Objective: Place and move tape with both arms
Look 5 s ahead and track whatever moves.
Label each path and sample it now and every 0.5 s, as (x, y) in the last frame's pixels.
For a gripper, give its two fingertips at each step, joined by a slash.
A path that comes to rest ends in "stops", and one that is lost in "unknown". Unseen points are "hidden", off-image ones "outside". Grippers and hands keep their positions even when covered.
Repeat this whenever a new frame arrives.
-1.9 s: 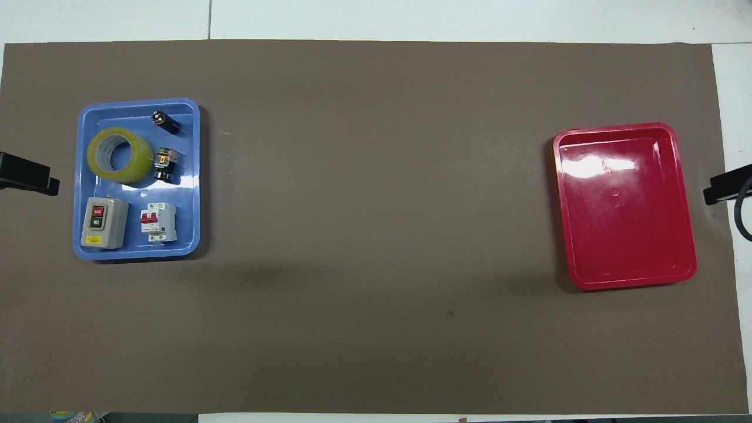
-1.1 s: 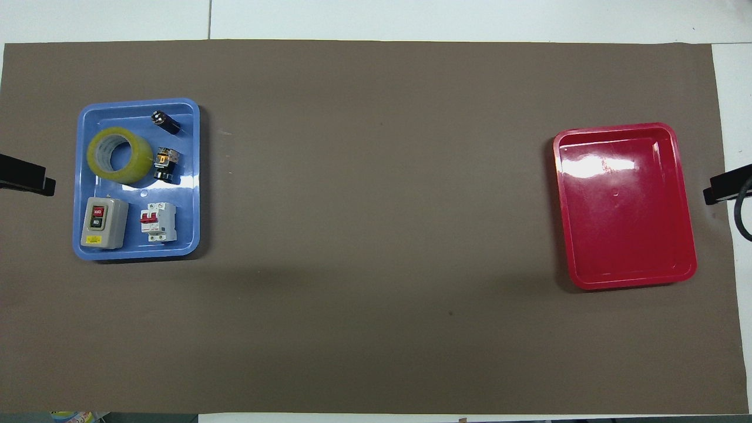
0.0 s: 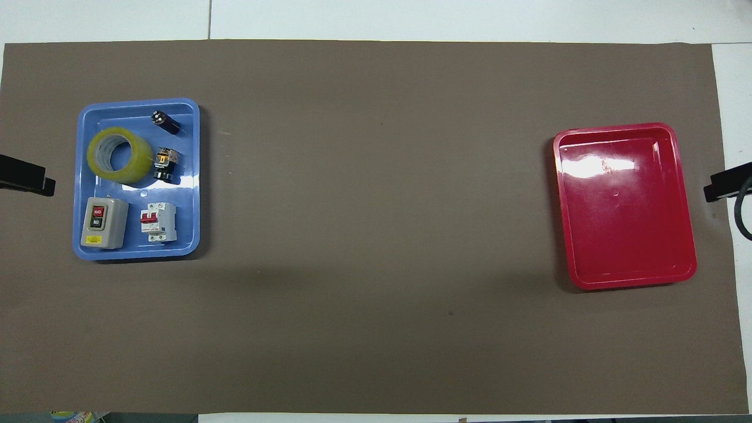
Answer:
yellow tape roll: (120, 155) (120, 155) (120, 155) (120, 155) (120, 155) (120, 155) (119, 152) (96, 147) (193, 169) (305, 188) (371, 193)
robot's left gripper: (42, 186)/outside (60, 161)/outside (67, 131)/(14, 152) (86, 127)/(47, 157) (99, 140)/(65, 169) (115, 149)/(83, 176) (106, 162)/(98, 169) (76, 155)/(67, 160) (169, 173)/(159, 176) (287, 189)/(278, 191) (355, 193)/(346, 195)

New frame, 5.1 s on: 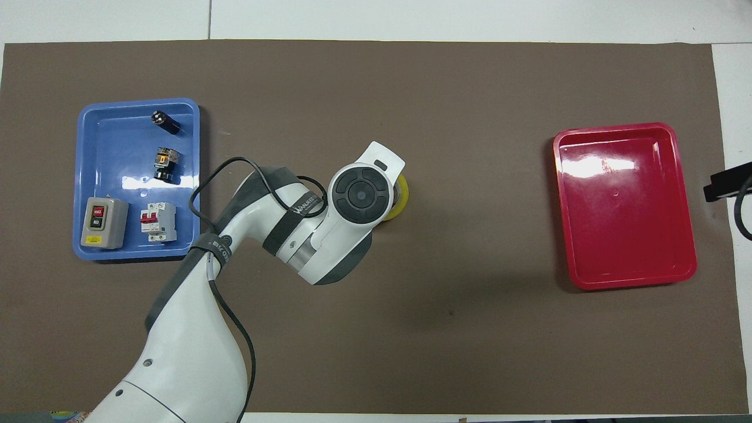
yellow tape roll: (381, 194) (384, 196) (384, 196) (384, 196) (384, 196) (384, 196) (384, 196) (396, 193) (490, 163) (627, 183) (625, 204)
robot's left gripper: (361, 193)/(352, 195) (369, 195)/(356, 197) (359, 176)/(316, 185) (247, 167)/(197, 173) (129, 181)/(72, 186) (53, 188)/outside (51, 201)/outside (49, 194)/outside stops
robot's right gripper: outside/(717, 194) outside/(717, 194) outside/(710, 190) (618, 163)/(556, 168) (461, 160)/(415, 160) (431, 181)/(389, 181) (429, 193)/(396, 194) (419, 197)/(410, 197) (524, 160)/(514, 161) (663, 173)/(653, 176) (655, 194)/(646, 198)

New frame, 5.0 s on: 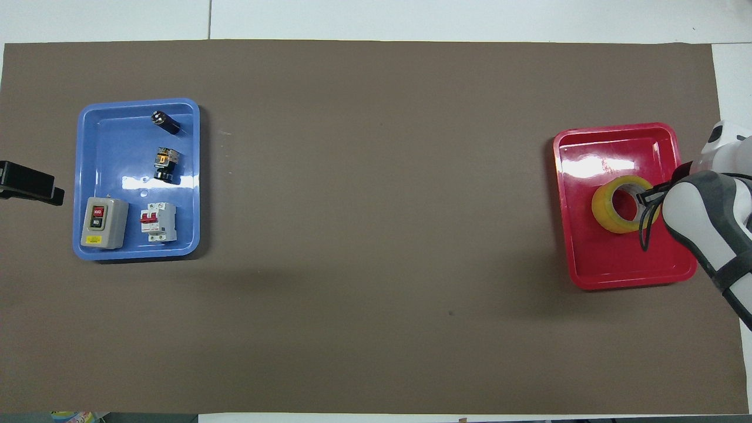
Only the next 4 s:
robot's right gripper: (655, 194)/(646, 198) (654, 197)/(640, 201) (703, 164)/(657, 179) outside/(723, 167) outside/(745, 214) outside/(741, 203) outside/(727, 203) outside/(728, 203) outside/(741, 203)

